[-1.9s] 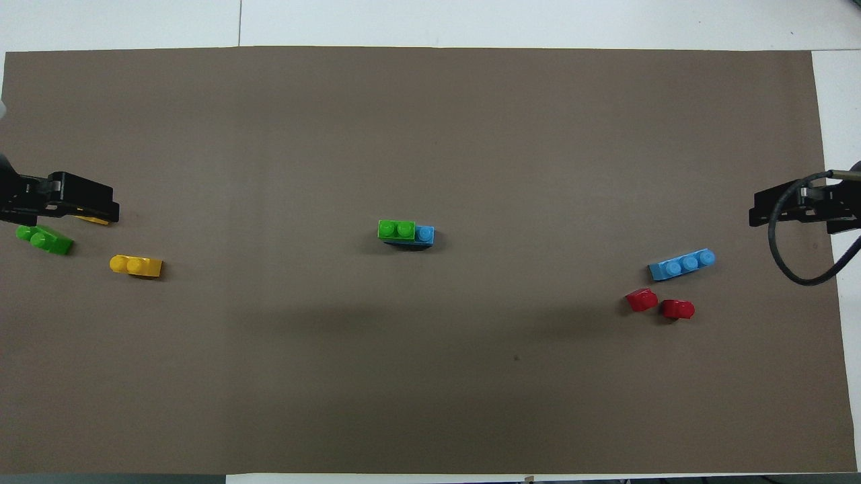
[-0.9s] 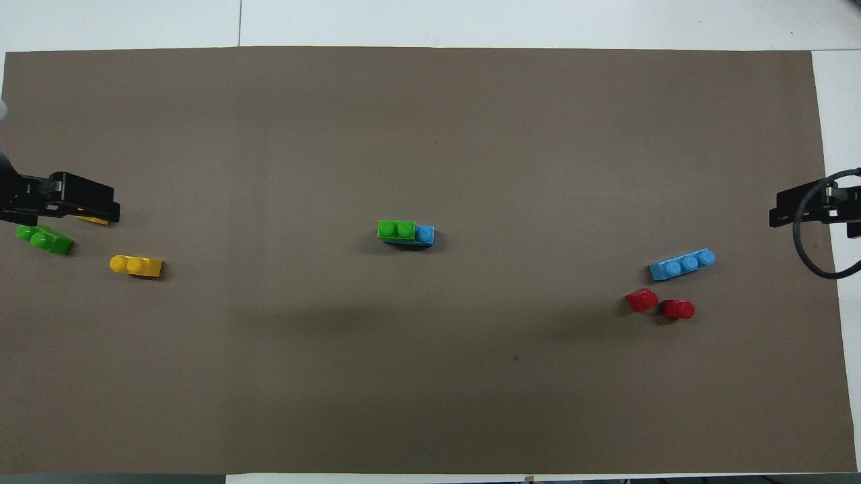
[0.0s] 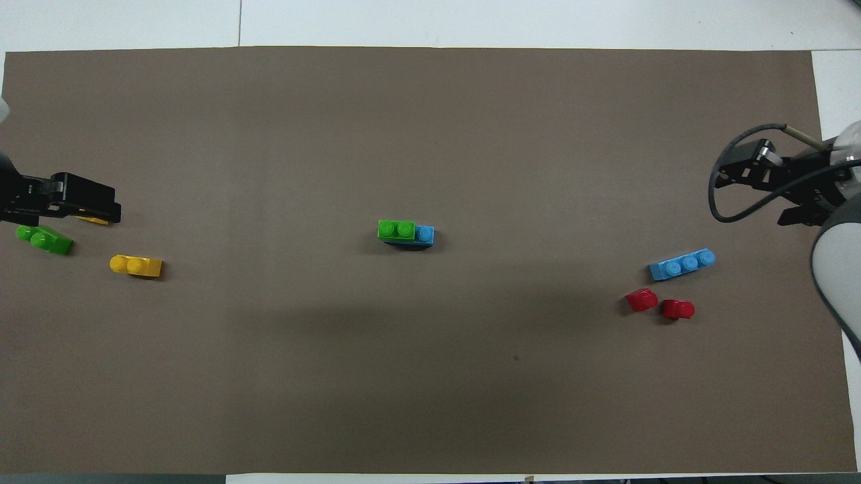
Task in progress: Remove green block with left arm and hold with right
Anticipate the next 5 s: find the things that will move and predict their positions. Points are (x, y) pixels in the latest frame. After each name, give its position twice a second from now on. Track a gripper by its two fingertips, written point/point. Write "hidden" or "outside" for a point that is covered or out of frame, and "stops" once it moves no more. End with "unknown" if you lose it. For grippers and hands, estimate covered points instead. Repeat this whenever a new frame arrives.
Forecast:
robot's left gripper: (111, 211)/(33, 216) (177, 212)/(106, 239) (227, 210)/(178, 262) (272, 214)/(241, 273) (324, 201)/(309, 259) (346, 193)/(341, 248) (365, 194)/(362, 247) (381, 198)/(380, 249) (380, 207)/(384, 257) (380, 204)/(385, 253) (378, 208)/(383, 244)
robot's right gripper: (736, 211)/(686, 168) (615, 210)/(594, 154) (543, 229)/(527, 176) (489, 233)/(479, 181) (471, 234)/(464, 184) (455, 242)/(450, 193) (442, 248)/(438, 201) (436, 251)/(434, 205) (433, 244)/(432, 217) stops

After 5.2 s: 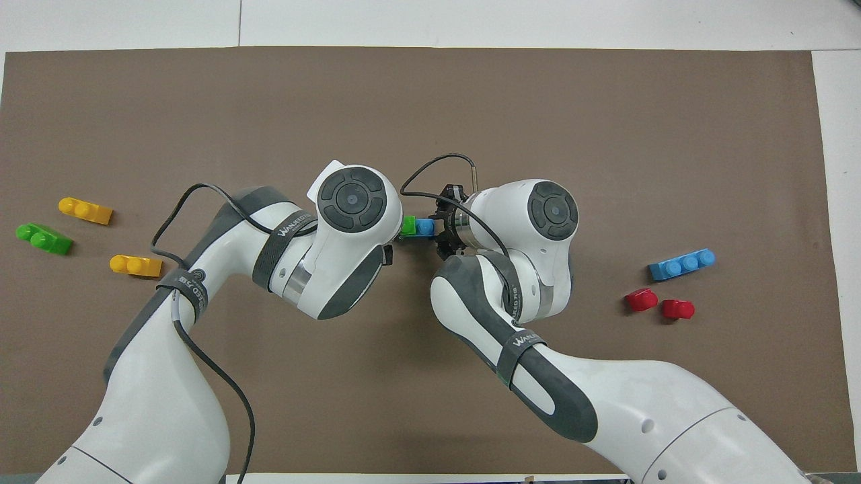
green block: (398, 225) (396, 223) (369, 202) (327, 193) (249, 190) (180, 192) (171, 197) stops
long blue block: (409, 229) (409, 229) (408, 229) (415, 216) (501, 201) (611, 191) (624, 213) stops
robot's left gripper: (380, 215)/(383, 234) (380, 213)/(383, 232) (349, 192)/(353, 212) (273, 176)/(275, 197) (193, 169)/(191, 190) (152, 179)/(148, 198) (158, 181)/(154, 198) (160, 181)/(155, 198) (153, 174)/(144, 206) (146, 156)/(129, 201) (140, 172)/(97, 205)
robot's right gripper: (434, 236)/(433, 219) (434, 234)/(434, 217) (434, 235)/(433, 218) (457, 214)/(456, 197) (575, 180)/(570, 162) (651, 198)/(645, 181) (647, 218)/(642, 201) (648, 222)/(643, 206) (654, 224)/(645, 191) (696, 212)/(675, 164) (763, 198)/(719, 157)

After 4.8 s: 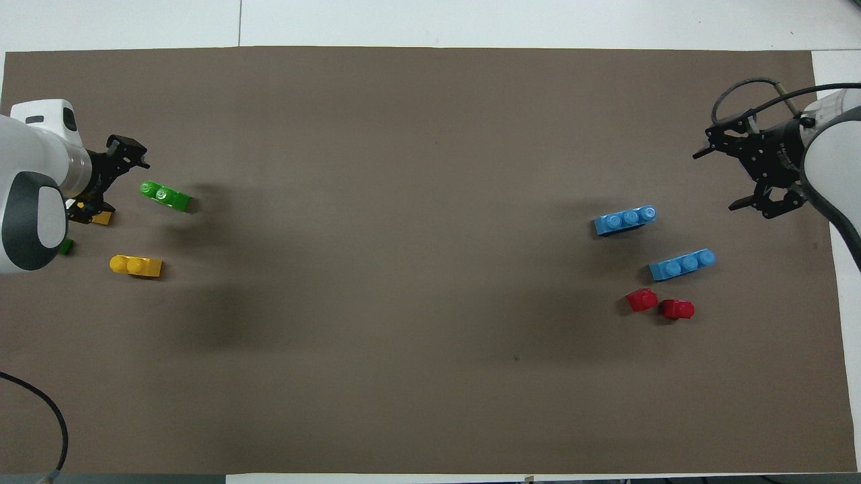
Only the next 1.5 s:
robot's left gripper: (139, 162)/(109, 203) (133, 182)/(81, 209) (131, 196)/(69, 217) (101, 219)/(29, 238)
robot's right gripper: (729, 203)/(696, 156) (800, 205)/(743, 172) (837, 215)/(766, 203) (850, 212)/(776, 206)

